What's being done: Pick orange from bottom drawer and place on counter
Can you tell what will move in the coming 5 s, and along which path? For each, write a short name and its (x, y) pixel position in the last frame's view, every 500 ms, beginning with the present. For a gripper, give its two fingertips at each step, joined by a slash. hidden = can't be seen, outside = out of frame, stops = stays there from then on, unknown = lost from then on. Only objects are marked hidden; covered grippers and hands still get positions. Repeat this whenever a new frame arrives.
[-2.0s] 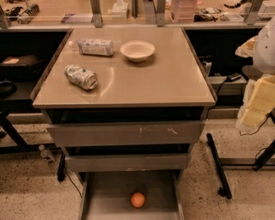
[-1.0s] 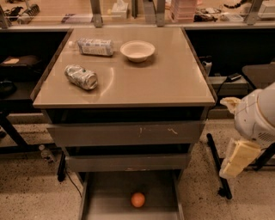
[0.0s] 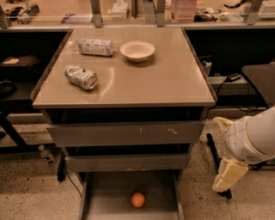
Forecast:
robot gripper with yellow fingers: (214, 119)/(217, 189) (201, 139)/(205, 202) (193, 156)/(197, 213) (190, 166)/(193, 218) (189, 168)/(191, 217) (189, 173)/(187, 216) (186, 180)/(182, 218) (185, 182)/(182, 218) (177, 183)/(176, 218) (169, 183)/(168, 218) (167, 183)/(166, 218)

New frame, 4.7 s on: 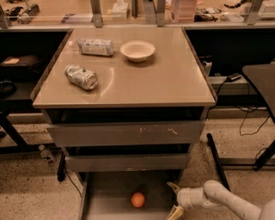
robot gripper with yellow fingers: (167, 183)/(167, 218) (164, 181)/(164, 218) (157, 177)/(156, 213) (151, 175)/(150, 212) (149, 178)/(147, 214) (145, 181)/(145, 217) (141, 183)/(143, 218) (138, 183)/(141, 218) (136, 185)/(138, 216) (135, 189)/(135, 213) (133, 192)/(133, 209)

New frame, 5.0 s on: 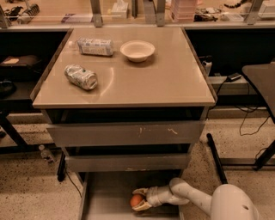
orange: (137, 202) (137, 201) (138, 200) (142, 198) (142, 198) (140, 192) (137, 171) (138, 178) (143, 189) (147, 198) (149, 203)
robot gripper with yellow fingers: (133, 192)/(133, 209) (133, 192)/(133, 209) (134, 191)/(135, 208) (138, 189)/(139, 206) (139, 189)/(140, 205) (138, 192)/(139, 205) (137, 199)/(137, 202) (136, 199)/(136, 202) (137, 197)/(137, 204) (138, 193)/(137, 208) (143, 187)/(140, 212)

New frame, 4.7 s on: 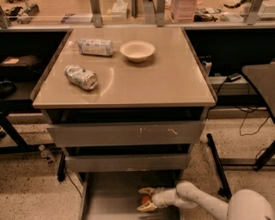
orange: (148, 202) (149, 204) (150, 206) (150, 206) (151, 208) (148, 208) (147, 206) (147, 205) (147, 206) (147, 207) (150, 209)
robot gripper with yellow fingers: (139, 191)/(137, 209) (145, 185)/(142, 213) (151, 180)/(146, 217) (149, 182)/(148, 218) (150, 188)/(152, 218) (151, 192)/(152, 218) (148, 196)/(146, 217) (148, 197)/(145, 215) (148, 198)/(145, 216) (148, 199)/(146, 217) (152, 200)/(149, 218)

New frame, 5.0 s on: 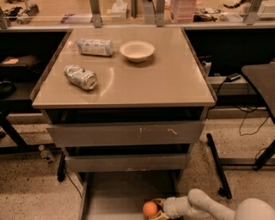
orange: (150, 209) (161, 209) (170, 203) (175, 196) (178, 188) (178, 187) (174, 179) (171, 164) (171, 140) (179, 119) (174, 105)
robot gripper with yellow fingers: (152, 200)/(149, 218) (162, 199)/(161, 218) (170, 193)/(169, 215) (175, 185)/(175, 209) (178, 177)/(177, 202) (178, 175)/(177, 201) (173, 165)/(174, 194) (168, 148)/(171, 180) (168, 123)/(170, 159) (178, 102)/(178, 138) (173, 88)/(173, 124)

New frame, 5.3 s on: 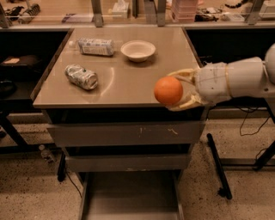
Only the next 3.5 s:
orange: (168, 91) (165, 67) (163, 56) (162, 63) (161, 68) (160, 71) stops
robot gripper with yellow fingers: (168, 75)/(168, 109) (165, 53)/(166, 85) (164, 43)/(166, 72) (163, 51)/(166, 77) (162, 57)/(165, 82) (161, 59)/(164, 84) stops

